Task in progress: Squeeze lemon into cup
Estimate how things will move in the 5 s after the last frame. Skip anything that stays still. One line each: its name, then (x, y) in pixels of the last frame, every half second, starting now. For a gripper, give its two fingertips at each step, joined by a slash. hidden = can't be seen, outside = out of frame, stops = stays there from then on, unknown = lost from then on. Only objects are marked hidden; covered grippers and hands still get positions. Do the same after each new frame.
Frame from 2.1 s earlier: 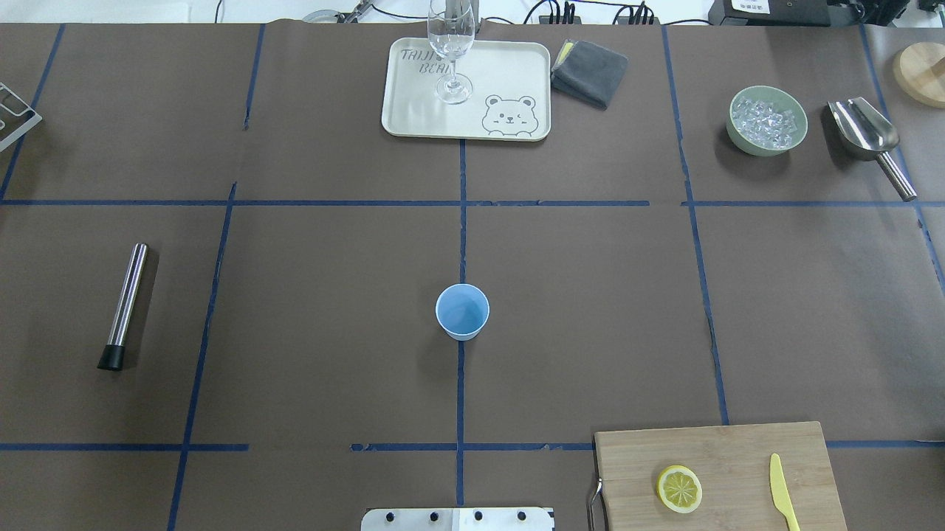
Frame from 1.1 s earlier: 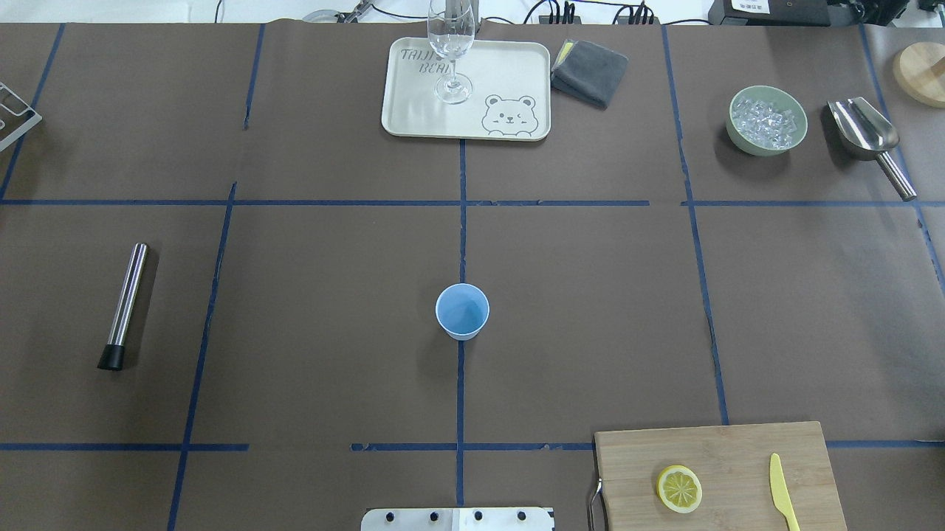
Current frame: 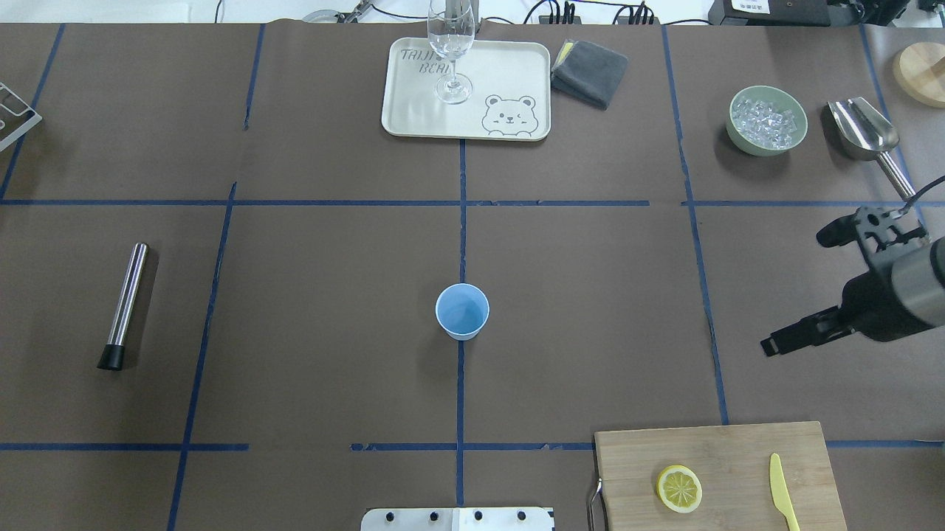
lemon slice: (681, 488) (681, 488) (681, 488) (681, 488) (681, 488) (681, 488) (675, 484) (675, 483) (655, 457) (630, 426) (557, 354)
robot's right gripper: (764, 352)/(812, 336) (664, 474)/(722, 460) (659, 500)/(719, 486) (641, 496)/(699, 482) (648, 488)/(703, 476) (654, 486)/(696, 477) (658, 478)/(692, 472) (667, 474)/(688, 470) (658, 458)/(682, 454) (620, 421)/(644, 419) (544, 344)/(569, 345)

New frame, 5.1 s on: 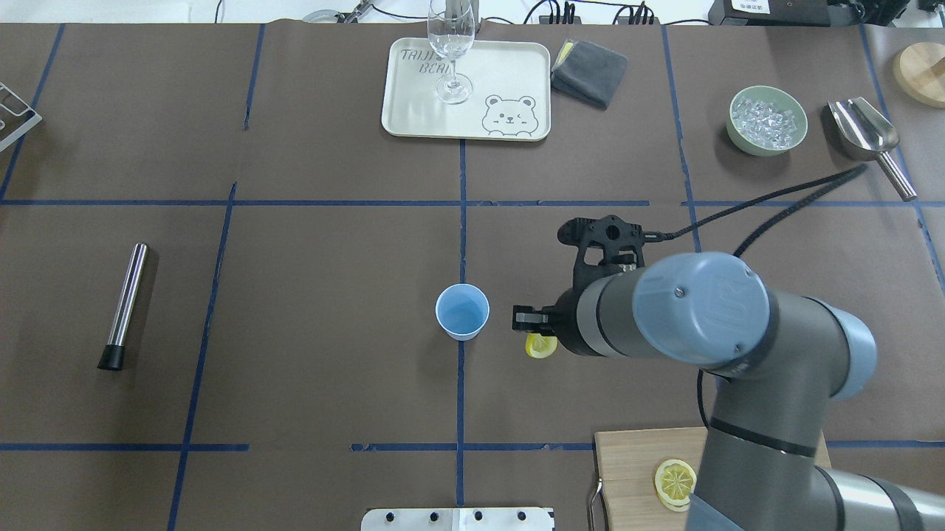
lemon slice: (540, 338) (511, 321) (482, 305) (467, 300) (465, 308) (463, 315) stops
robot's left gripper: outside outside outside outside outside outside (4, 232)/(54, 238) (78, 264)/(128, 266) (102, 275)/(149, 279) (114, 277)/(146, 280) (131, 274)/(146, 276)
robot's right gripper: (530, 327)/(555, 329) (471, 282)/(496, 286) (459, 279)/(487, 284) (454, 288)/(486, 293) (448, 296)/(489, 302) (459, 282)/(508, 290) (568, 237)/(628, 246) (637, 227)/(695, 237) (648, 225)/(707, 235) stops

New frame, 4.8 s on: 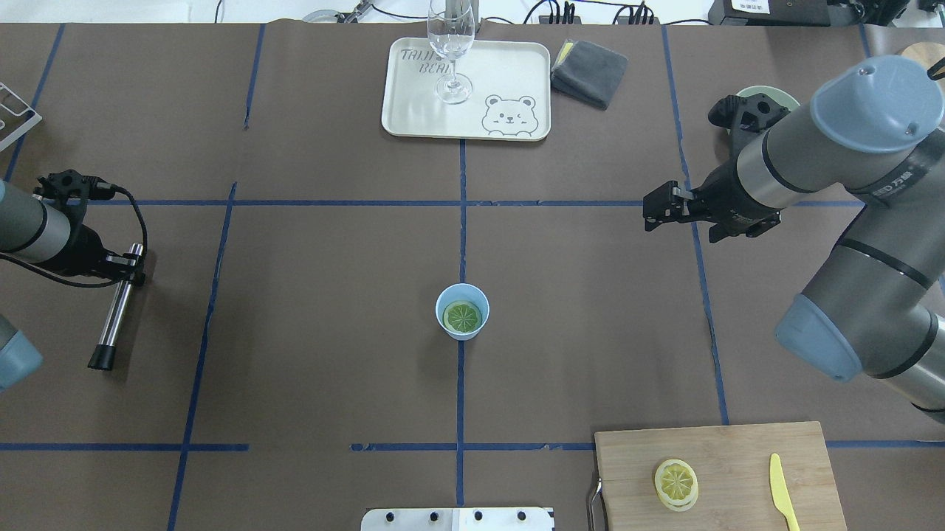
steel muddler with black tip: (118, 307) (189, 308) (267, 292) (350, 265) (433, 238) (435, 248) (446, 257) (452, 266) (455, 273) stops
robot's left gripper: (125, 277)/(141, 279) (180, 258)/(195, 261) (330, 255)/(344, 263) (422, 185)/(440, 194) (438, 187)/(458, 193) (418, 216)/(439, 220) (433, 224)/(454, 228) (442, 232)/(462, 236) (442, 243)/(461, 247) (442, 246)/(461, 250) (442, 250)/(461, 254)
robot's right gripper: (649, 226)/(708, 237) (648, 225)/(706, 236) (655, 223)/(714, 234) (677, 214)/(736, 226) (703, 211)/(762, 221) stops

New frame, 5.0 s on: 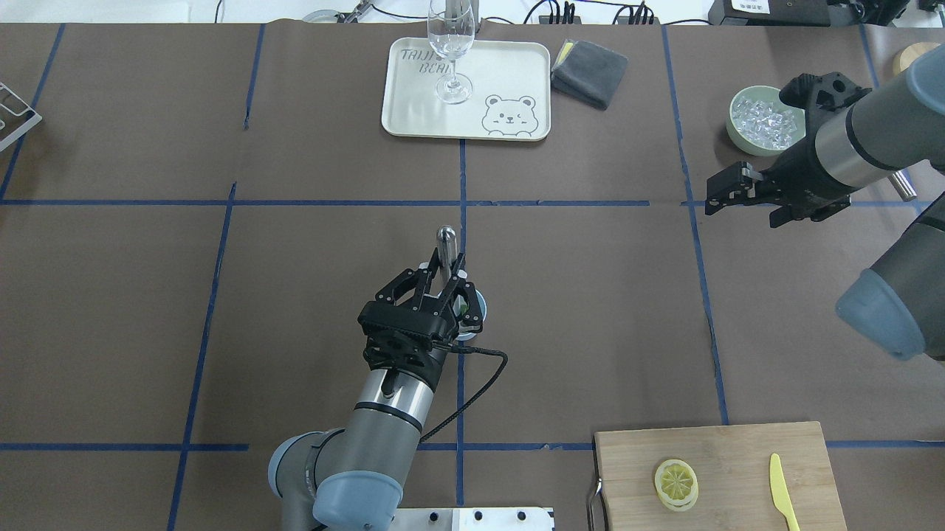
steel muddler with black tip: (455, 277) (463, 267) (462, 239) (394, 204) (325, 169) (223, 162) (143, 202) (110, 245) (102, 277) (105, 285) (101, 291)
robot's left gripper: (442, 250)/(461, 254) (462, 240)/(482, 246) (459, 197)/(481, 206) (412, 164)/(430, 174) (338, 138)/(354, 151) (231, 130)/(246, 141) (149, 170)/(165, 177) (103, 213)/(121, 218) (113, 248)/(130, 251) (107, 257)/(124, 259) (105, 263)/(122, 264)

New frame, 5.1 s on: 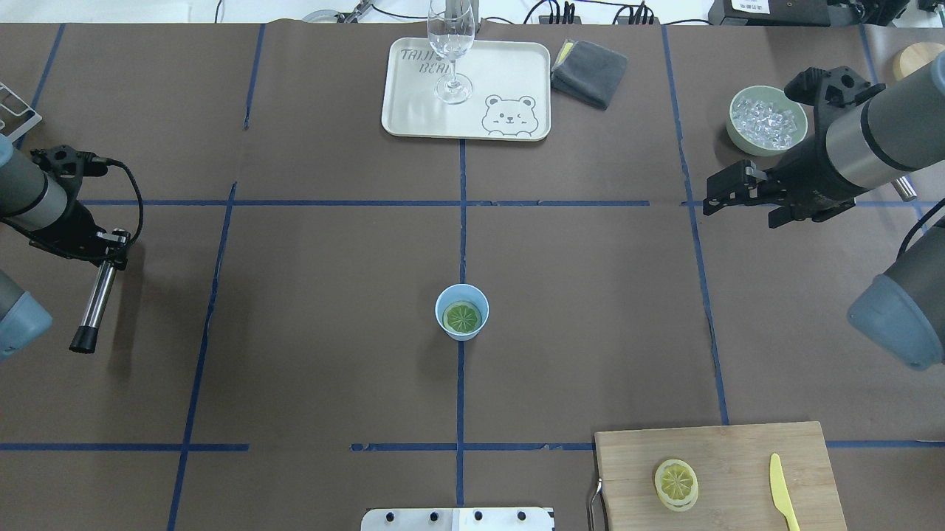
robot's left gripper: (105, 263)/(122, 264) (103, 257)/(120, 259) (102, 257)/(121, 259) (95, 256)/(127, 259) (53, 198)/(110, 204) outside outside outside outside outside outside
robot's right gripper: (706, 210)/(767, 221) (707, 210)/(767, 222) (707, 211)/(767, 222) (707, 211)/(767, 223) (729, 210)/(790, 221) (827, 186)/(891, 183) (940, 179)/outside outside outside outside outside

